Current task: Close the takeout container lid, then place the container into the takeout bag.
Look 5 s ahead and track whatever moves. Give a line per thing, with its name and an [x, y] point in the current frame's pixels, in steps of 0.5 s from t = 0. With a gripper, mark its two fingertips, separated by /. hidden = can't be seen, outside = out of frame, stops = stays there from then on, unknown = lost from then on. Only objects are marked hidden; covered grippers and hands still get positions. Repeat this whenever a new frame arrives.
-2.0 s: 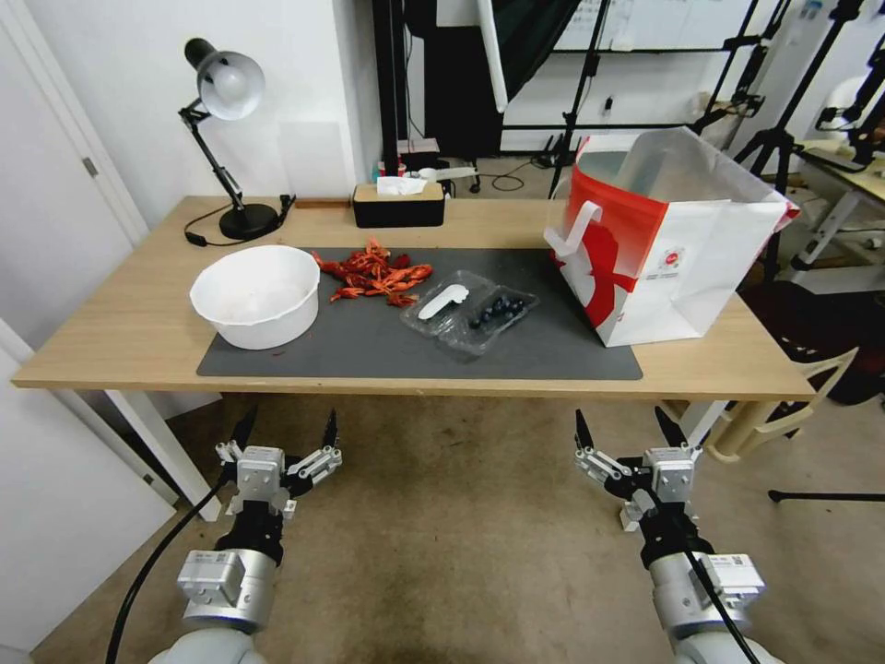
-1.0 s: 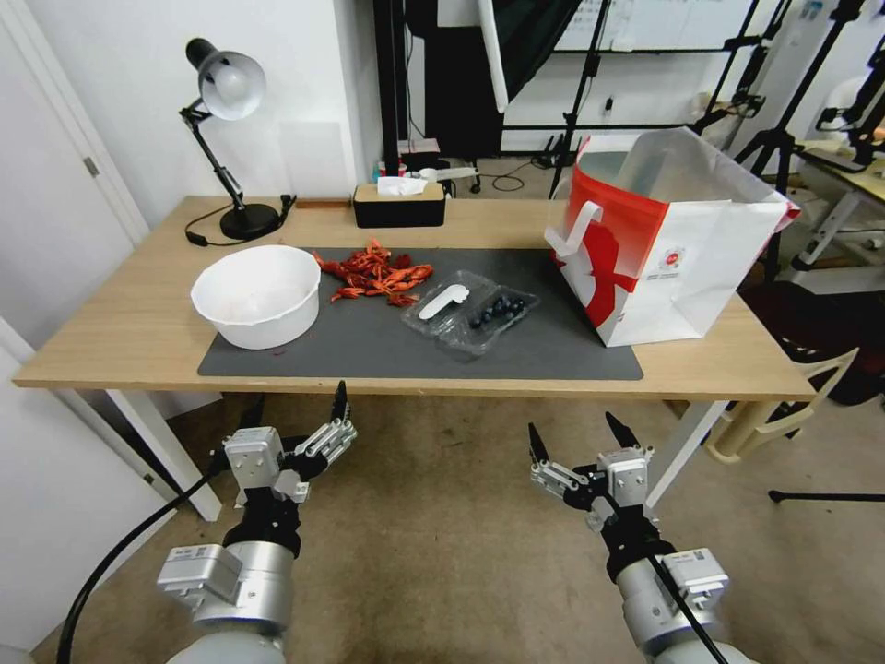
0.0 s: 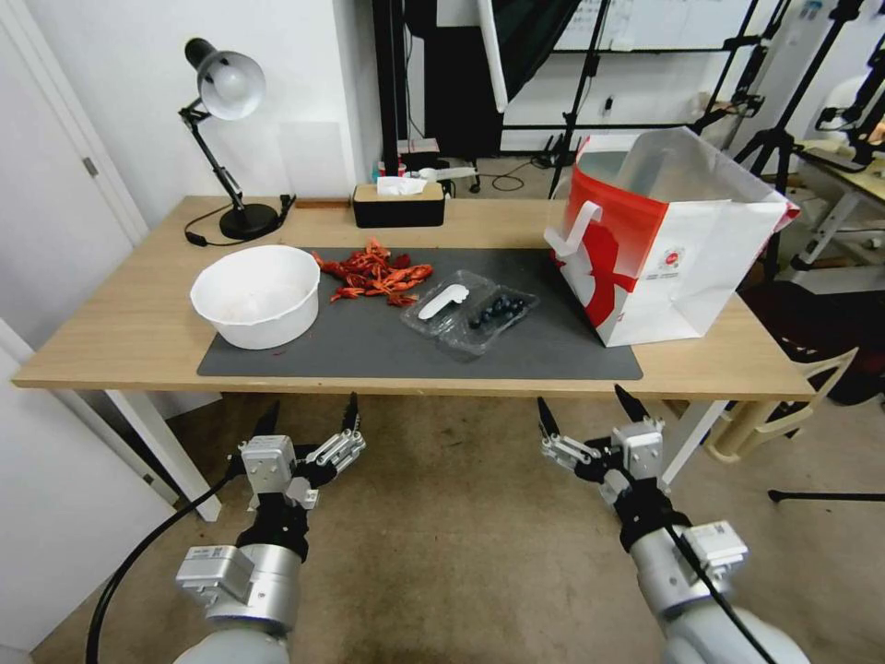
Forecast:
clear plastic clamshell container of blueberries: [470, 313] [470, 313] [470, 313] [470, 313] [471, 310] [474, 307] [482, 308] [492, 308] stops
robot's left gripper: [281, 402]/[354, 394] [266, 408]/[339, 396] [256, 419]/[328, 403] [255, 420]/[326, 404] [256, 423]/[327, 407] [260, 426]/[330, 410] [268, 430]/[338, 416] [268, 432]/[338, 418] [268, 431]/[338, 417] [270, 425]/[340, 413] [294, 419]/[361, 412]
robot's right gripper: [612, 386]/[539, 400] [561, 347]/[500, 370] [520, 337]/[465, 362] [507, 337]/[454, 360] [511, 332]/[458, 352] [532, 327]/[478, 345] [563, 326]/[507, 341] [584, 325]/[527, 338] [597, 328]/[537, 341] [644, 329]/[572, 337] [673, 409]/[599, 409]

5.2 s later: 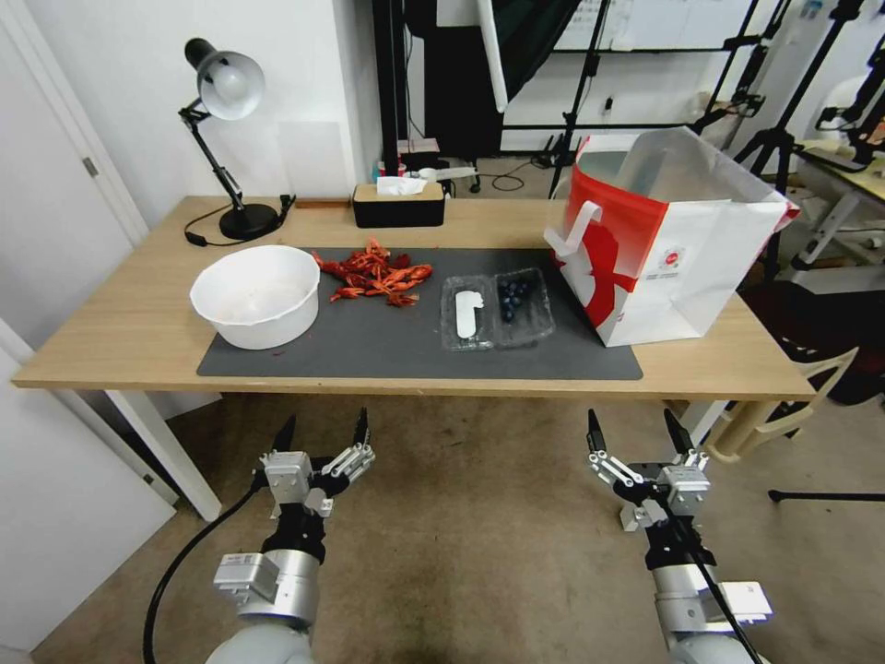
robot's left gripper: [297, 415]/[364, 408] [371, 403]/[423, 381] [456, 371]/[497, 335] [490, 346]/[527, 306] [498, 349]/[534, 308] [493, 348]/[529, 308] [493, 355]/[529, 315] [485, 352]/[520, 312] [478, 346]/[511, 304] [473, 329]/[509, 291] [463, 312]/[511, 288]
robot's right gripper: [663, 411]/[590, 413] [636, 411]/[566, 416] [633, 423]/[562, 429] [637, 426]/[565, 431] [636, 427]/[565, 431] [636, 425]/[566, 430] [635, 429]/[565, 432] [631, 432]/[562, 436] [629, 434]/[560, 439] stops

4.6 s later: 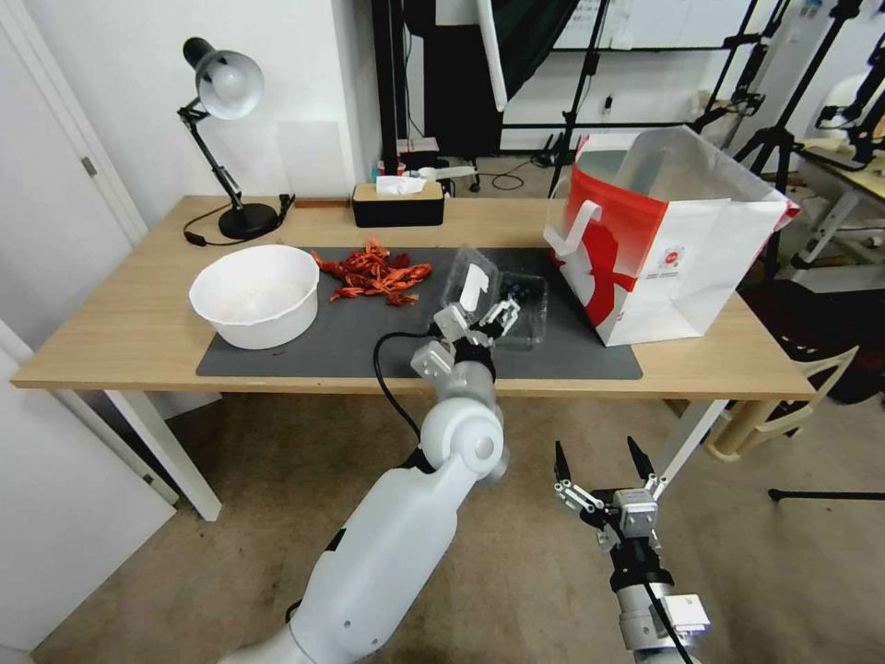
clear plastic clamshell container of blueberries: [498, 300] [509, 300] [523, 300] stops
robot's left gripper: [471, 327]/[508, 290] [471, 303]/[524, 285] [509, 288]/[557, 264] [539, 308]/[580, 272] [534, 316]/[557, 300] [544, 317]/[544, 317] [541, 313]/[541, 313] [551, 316]/[552, 316] stops
robot's right gripper: [627, 437]/[558, 442] [627, 440]/[558, 445] [632, 440]/[562, 445] [634, 437]/[562, 442] [648, 407]/[577, 410] [673, 338]/[634, 317] [619, 326]/[597, 291] [610, 317]/[582, 281] [598, 320]/[565, 287] [582, 317]/[547, 287] [574, 299]/[538, 270]

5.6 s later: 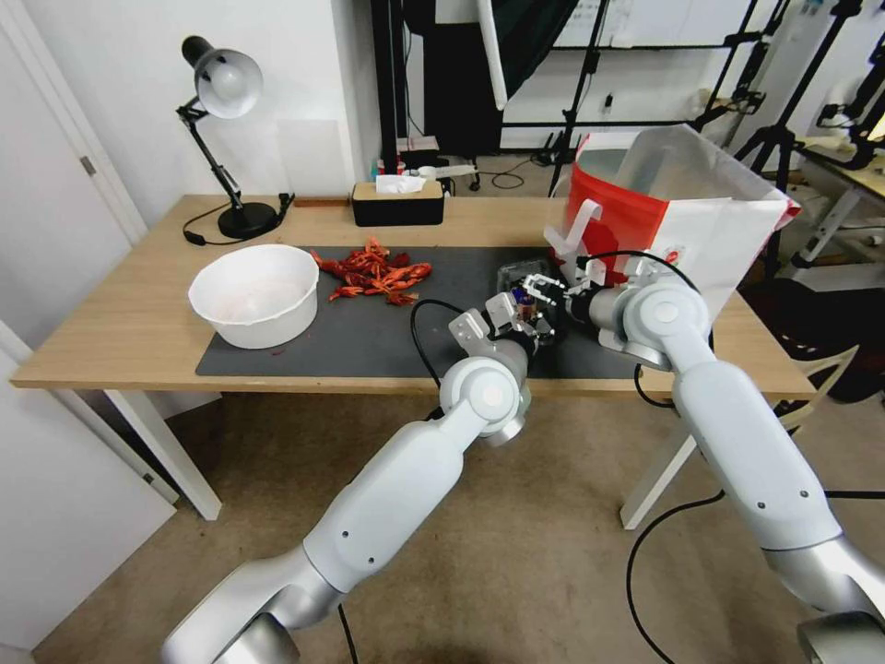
clear plastic clamshell container of blueberries: [526, 303] [525, 304] [523, 305] [524, 306] [528, 305] [527, 305] [513, 303] [504, 293] [503, 260] [582, 118] [698, 90]
robot's left gripper: [546, 312]/[547, 312] [546, 312]/[546, 312] [546, 313]/[546, 313] [539, 312]/[539, 312] [527, 317]/[527, 317] [498, 322]/[499, 322] [416, 332]/[435, 328] [327, 359]/[379, 360] [307, 380]/[366, 379] [306, 397]/[364, 394] [310, 397]/[368, 393]
robot's right gripper: [558, 306]/[517, 282] [550, 313]/[510, 291] [545, 314]/[519, 299] [540, 311]/[532, 307] [545, 310]/[545, 310] [543, 309]/[543, 309] [527, 301]/[527, 300] [515, 289]/[514, 288] [518, 256]/[518, 256] [581, 114]/[581, 114] [745, 72]/[745, 71]

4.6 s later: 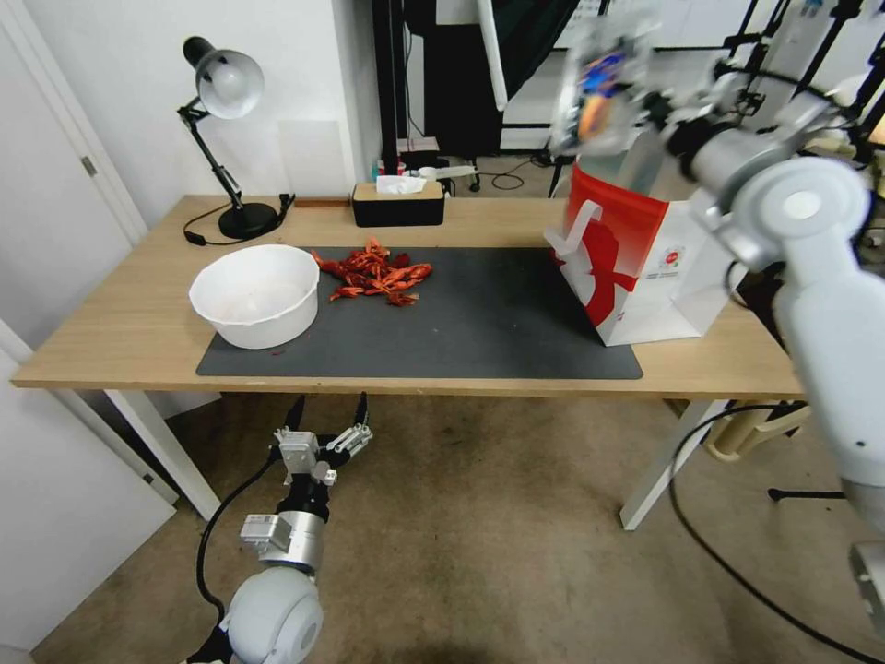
clear plastic clamshell container of blueberries: [602, 86] [722, 91] [683, 149] hidden hidden hidden hidden hidden hidden hidden hidden
robot's left gripper: [306, 396]/[364, 393] [313, 396]/[370, 393] [313, 396]/[370, 391] [316, 393]/[373, 389] [308, 390]/[366, 385] [310, 399]/[370, 395] [305, 405]/[366, 407] [304, 418]/[365, 421] stops
robot's right gripper: [625, 82]/[625, 82] [746, 94]/[746, 94] [718, 147]/[704, 131] [699, 139]/[660, 109] [644, 188]/[584, 193] [676, 287]/[607, 294] [688, 365]/[616, 365] [677, 425]/[608, 421] stops

